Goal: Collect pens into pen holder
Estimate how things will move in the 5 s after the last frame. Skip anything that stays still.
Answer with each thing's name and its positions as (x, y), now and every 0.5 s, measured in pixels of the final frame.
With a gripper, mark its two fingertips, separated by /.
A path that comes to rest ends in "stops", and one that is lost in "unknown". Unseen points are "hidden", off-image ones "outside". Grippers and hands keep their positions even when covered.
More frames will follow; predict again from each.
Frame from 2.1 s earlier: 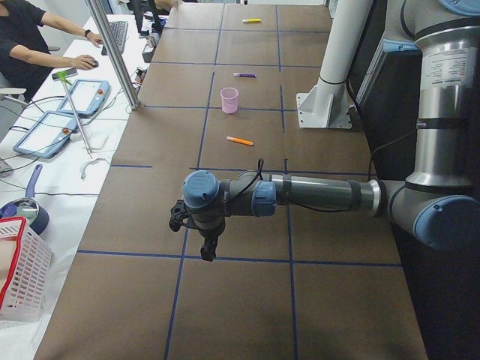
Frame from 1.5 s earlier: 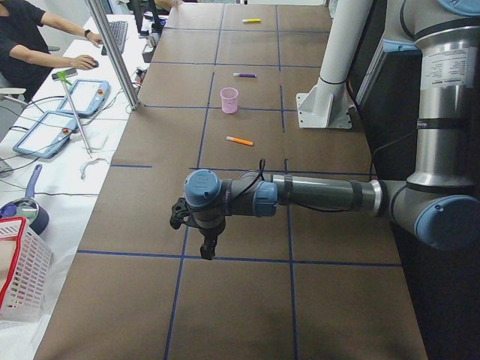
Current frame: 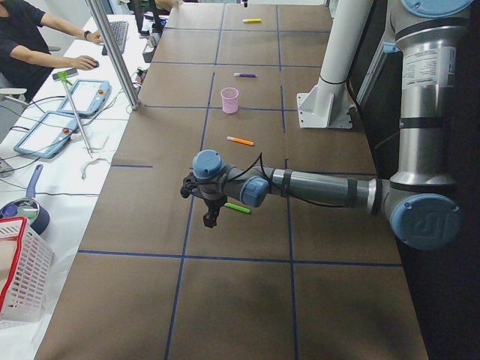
green marker pen: (235, 207) (235, 207) (235, 207) (235, 207) (235, 207) (235, 207) (235, 207) (235, 207) (235, 207) (234, 206) (227, 192)
robot's left gripper: (214, 225)/(224, 204) (217, 206)/(227, 188) (222, 204)/(230, 188) (225, 206)/(232, 193) (225, 208)/(231, 196) (223, 210)/(229, 199) (222, 210)/(228, 199) (223, 209)/(227, 201) (225, 208)/(228, 203) (226, 208)/(229, 203) (224, 200)/(226, 197)

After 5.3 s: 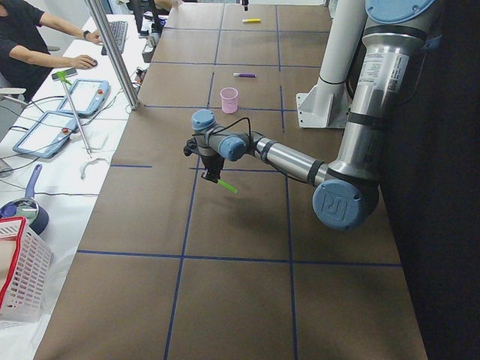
green marker pen: (223, 184) (215, 146) (217, 124) (219, 103) (221, 82) (225, 88) (228, 97) hidden hidden hidden hidden
robot's left gripper: (217, 183)/(219, 180) (207, 141)/(209, 139) (207, 106)/(210, 104) (208, 82)/(211, 80) (216, 75)/(218, 74) (219, 72)/(221, 71) (218, 76)/(222, 73) (213, 79)/(220, 73) (200, 102)/(208, 94) (196, 118)/(206, 106) (196, 121)/(206, 108)

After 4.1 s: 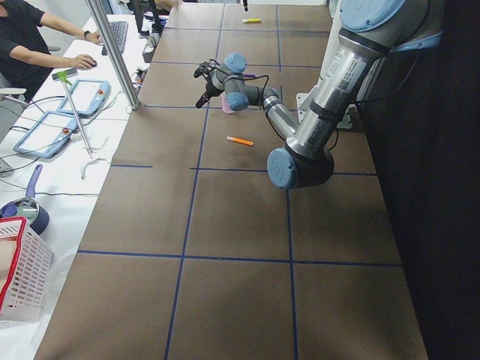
yellow marker pen: (251, 20) (251, 20) (251, 20) (251, 20) (251, 20) (251, 20) (251, 20) (251, 20) (251, 20) (248, 20) (241, 21)
robot's left gripper: (198, 107)/(206, 98) (196, 119)/(206, 107) stops
robot's right gripper: (245, 13)/(244, 8) (247, 16)/(247, 10) (244, 17)/(244, 12) (245, 21)/(246, 16) (247, 24)/(247, 19) (247, 24)/(247, 20) (248, 25)/(248, 21) (249, 25)/(249, 22) (249, 25)/(249, 22) (248, 24)/(248, 23) (241, 22)/(241, 21)

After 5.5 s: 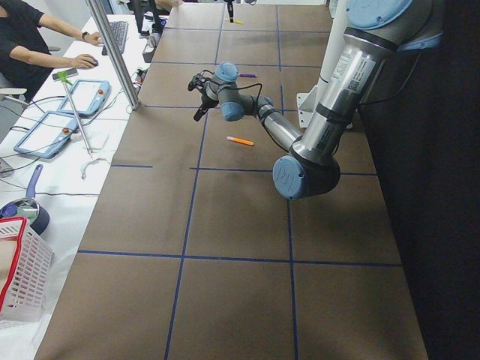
yellow marker pen: (234, 21) (230, 39) (227, 52) hidden hidden hidden hidden hidden hidden hidden hidden
robot's left gripper: (196, 121)/(206, 108) (196, 121)/(206, 109) (196, 121)/(206, 109) (196, 121)/(206, 109) (197, 121)/(207, 109) (197, 121)/(206, 109) (197, 121)/(207, 108) (197, 121)/(206, 109) (199, 125)/(208, 112) (211, 130)/(218, 117) (225, 134)/(232, 122)
robot's right gripper: (231, 25)/(230, 24) (224, 39)/(224, 38) (223, 58)/(223, 57) (226, 69)/(226, 68) (224, 72)/(225, 71) (219, 78)/(219, 77) (220, 81)/(220, 80) (221, 83)/(222, 81) (222, 81)/(224, 76) (222, 74)/(225, 70) (216, 61)/(220, 57)

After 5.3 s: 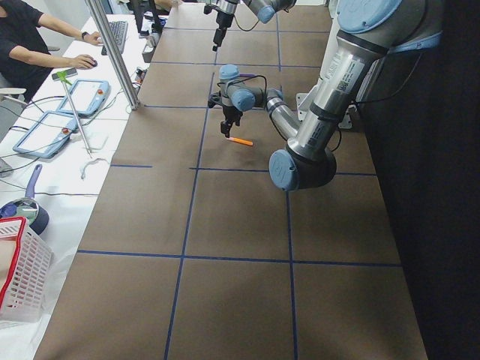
orange marker pen: (240, 140) (240, 140) (240, 140) (240, 140) (240, 140) (240, 140) (240, 140) (239, 141) (233, 121) (226, 96) (223, 89)
robot's left gripper: (228, 138)/(237, 127) (227, 141)/(238, 131) (231, 141)/(239, 133) (233, 142)/(240, 134) (234, 143)/(240, 136) (234, 143)/(240, 137) (234, 144)/(240, 138) (235, 143)/(238, 140) (232, 131)/(234, 129) (225, 97)/(226, 95) (215, 81)/(216, 78)

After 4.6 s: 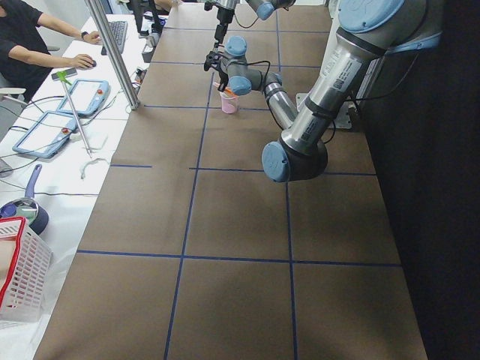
robot's left gripper: (222, 91)/(223, 88) (216, 80)/(217, 77) (216, 82)/(217, 79) (215, 86)/(217, 79) (214, 87)/(220, 73) (210, 86)/(217, 71) (210, 104)/(216, 90) (211, 114)/(217, 99) stops
robot's right gripper: (216, 49)/(220, 45) (217, 51)/(220, 47) (217, 51)/(221, 47) (217, 52)/(221, 47) (218, 53)/(222, 48) (224, 63)/(227, 57) (232, 70)/(235, 63) (237, 69)/(239, 61) (237, 72)/(239, 64) (239, 76)/(241, 69) (242, 78)/(244, 72)

